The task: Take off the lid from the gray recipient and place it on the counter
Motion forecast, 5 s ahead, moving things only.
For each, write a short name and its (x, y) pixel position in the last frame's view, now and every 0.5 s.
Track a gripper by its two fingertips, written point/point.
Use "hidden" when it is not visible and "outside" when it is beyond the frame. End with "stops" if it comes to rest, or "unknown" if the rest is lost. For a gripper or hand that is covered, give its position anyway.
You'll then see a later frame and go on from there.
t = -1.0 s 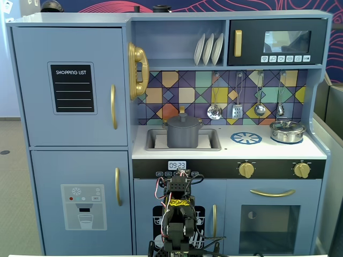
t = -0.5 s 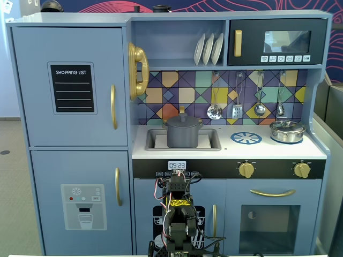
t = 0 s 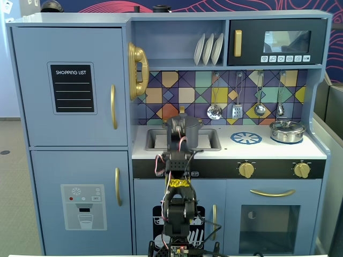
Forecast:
gray pot lid: (183, 120) (183, 120) (183, 120) (183, 120) (183, 120) (183, 120) (183, 118) (189, 114) (217, 115) (236, 122) (242, 134)
black robot gripper: (175, 121)/(180, 120) (176, 121)/(184, 120) (178, 118)/(188, 117) (179, 116)/(190, 115) (179, 116)/(190, 115) (180, 115)/(186, 115) (180, 113)/(187, 113) (185, 109)/(192, 109) (212, 110)/(219, 111) (233, 117)/(240, 118) (239, 129)/(245, 130)

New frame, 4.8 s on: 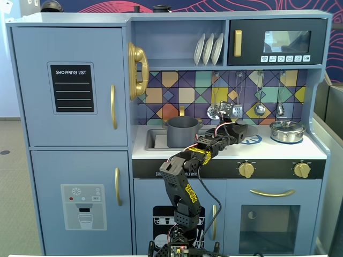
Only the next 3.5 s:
gray pot lid: (242, 130) (241, 141) (241, 145) stops
black robot gripper: (239, 125)/(245, 126) (239, 136)/(245, 137) (238, 140)/(245, 141) (238, 140)/(246, 142) (236, 135)/(245, 134) (224, 137)/(234, 135) (200, 154)/(207, 153) (175, 171)/(181, 171)

